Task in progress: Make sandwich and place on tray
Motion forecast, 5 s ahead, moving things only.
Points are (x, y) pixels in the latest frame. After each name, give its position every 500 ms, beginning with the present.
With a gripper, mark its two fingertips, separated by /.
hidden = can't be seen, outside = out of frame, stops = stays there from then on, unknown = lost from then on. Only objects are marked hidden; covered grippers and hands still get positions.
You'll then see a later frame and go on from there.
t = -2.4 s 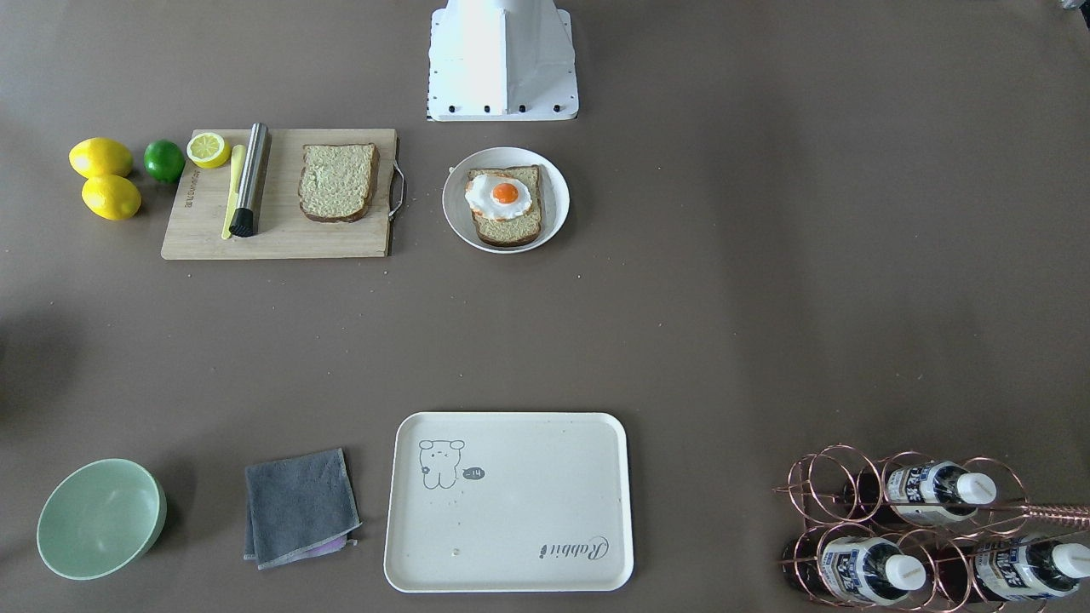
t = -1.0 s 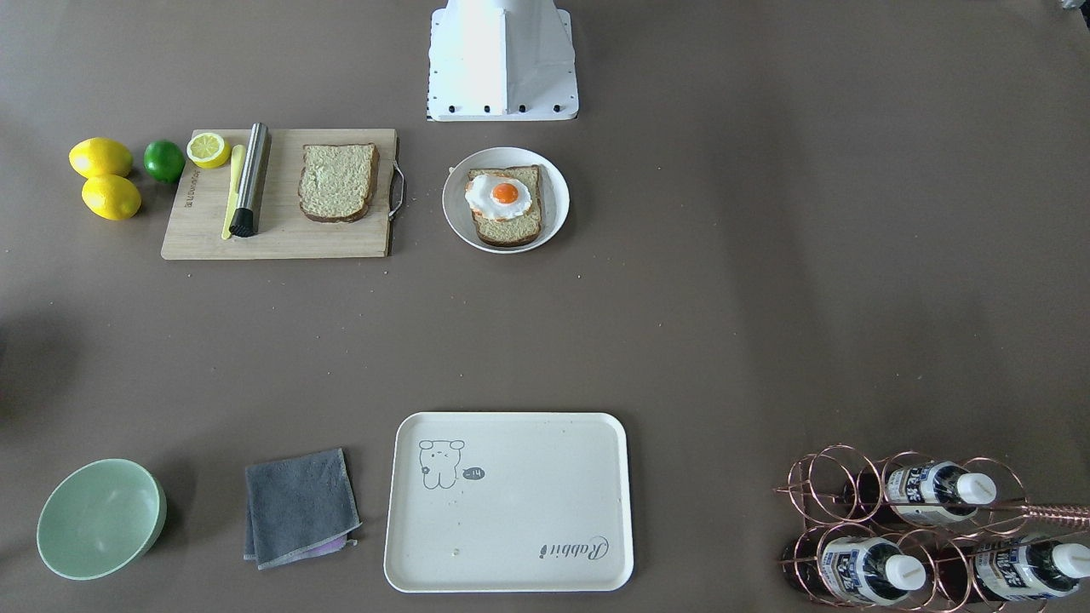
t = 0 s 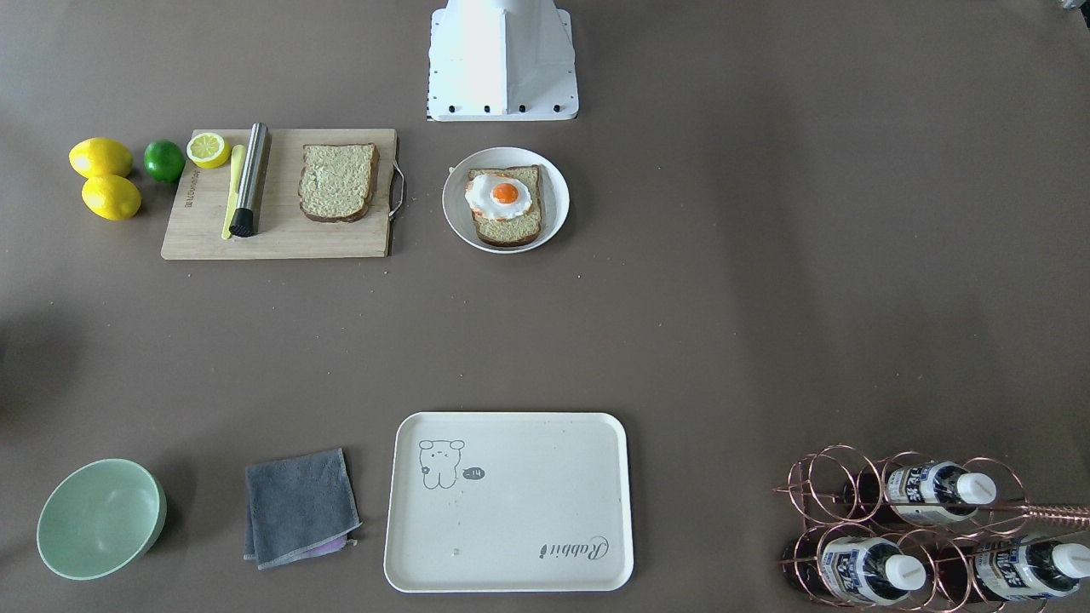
plain bread slice: (337, 182) (337, 182) (337, 182) (337, 182) (337, 182) (337, 182) (337, 182) (337, 182) (338, 183) (339, 184) (377, 179)
left gripper: outside outside outside outside (132, 207)/(68, 214) (211, 193)/(156, 198) (289, 179)/(243, 182) (329, 175)/(290, 176) (326, 178)/(298, 178) (321, 178)/(308, 178) (356, 173)/(349, 173)

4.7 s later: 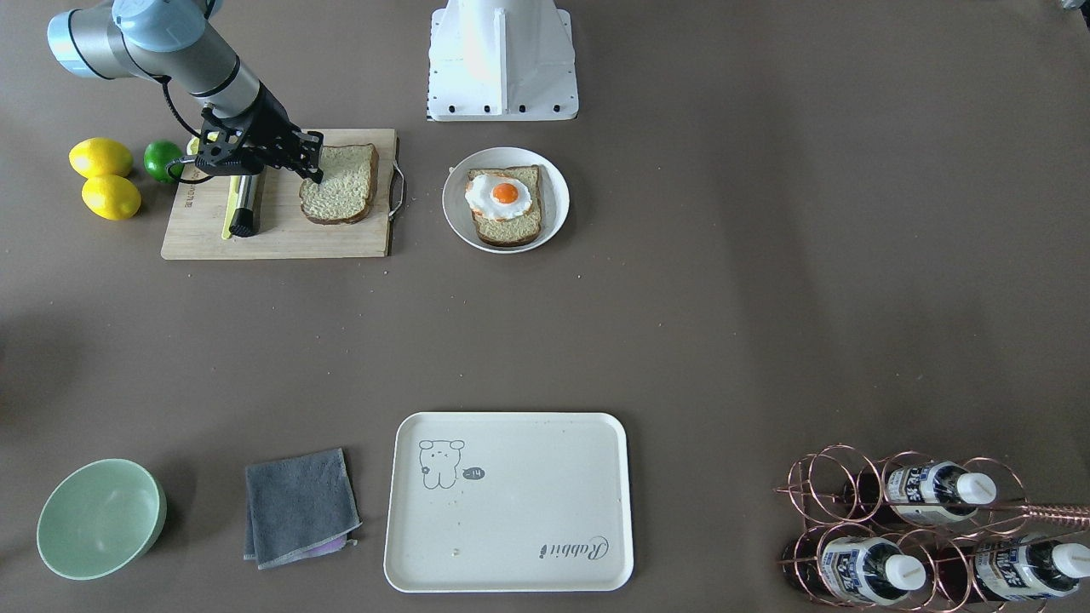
plain bread slice: (339, 184) (409, 176) (479, 167) (513, 174) (511, 180) (510, 186) stops
left gripper: (318, 179)/(312, 179) (386, 168)/(379, 169) (454, 157)/(447, 159) (487, 164)/(480, 165) (486, 170)/(479, 171) (486, 175)/(477, 177) (485, 178)/(451, 188) (417, 194)/(362, 210) (280, 225)/(223, 241) (144, 256)/(83, 273) outside
right gripper: outside outside outside outside outside outside outside outside outside (664, 204)/(724, 209) (600, 203)/(650, 208)

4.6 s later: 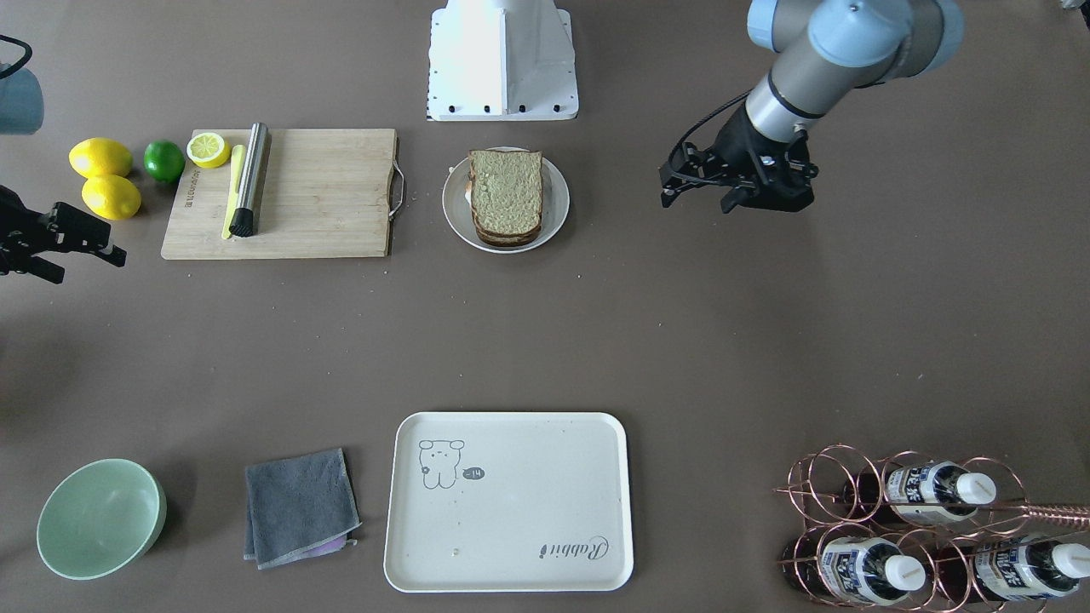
plain bread slice: (506, 192) (506, 192) (505, 192) (505, 201) (508, 225) (510, 249) (510, 326) (510, 428) (510, 476) (508, 483) (504, 486)
white round plate: (506, 199) (506, 199) (505, 199) (505, 208) (507, 232) (509, 256) (511, 333) (515, 433) (517, 481) (514, 487) (508, 489)
toasted bread slice: (506, 204) (506, 204) (505, 204) (505, 213) (508, 237) (510, 261) (512, 337) (514, 437) (516, 485) (512, 490) (506, 491)
right gripper: (664, 204)/(724, 209) (588, 203)/(636, 208) (555, 201)/(582, 205) (561, 206)/(569, 210) (567, 228)/(575, 232) (574, 249)/(581, 254) (580, 328)/(588, 334) (585, 433)/(595, 441) (588, 483)/(599, 491) (580, 485)/(599, 500) (570, 483)/(599, 505)

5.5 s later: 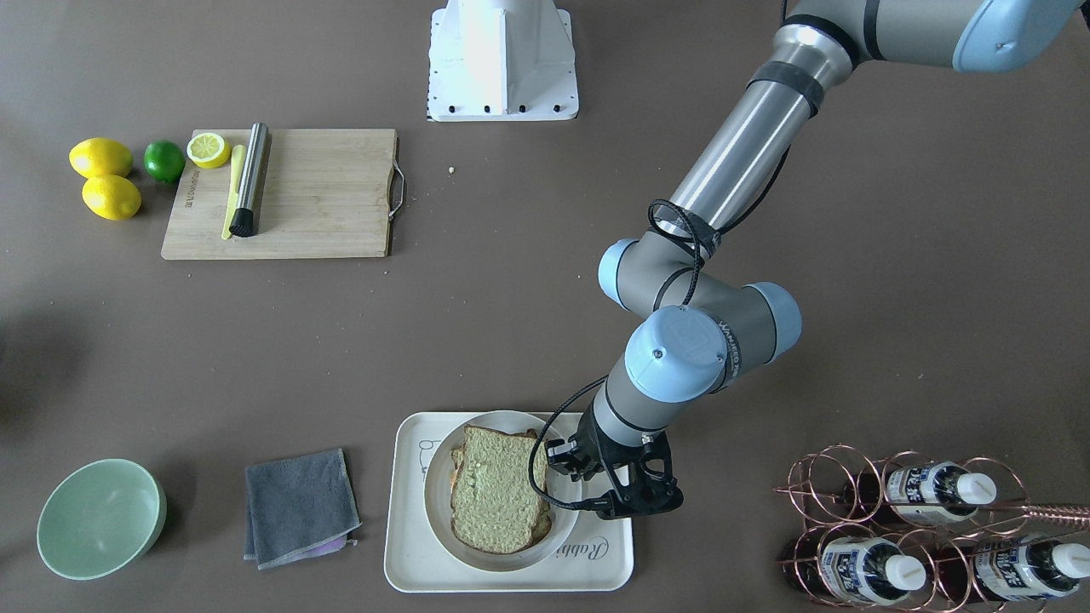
right gripper: (560, 480)/(599, 511) (668, 429)/(726, 452) (776, 378)/(852, 394) outside outside outside outside outside outside outside outside

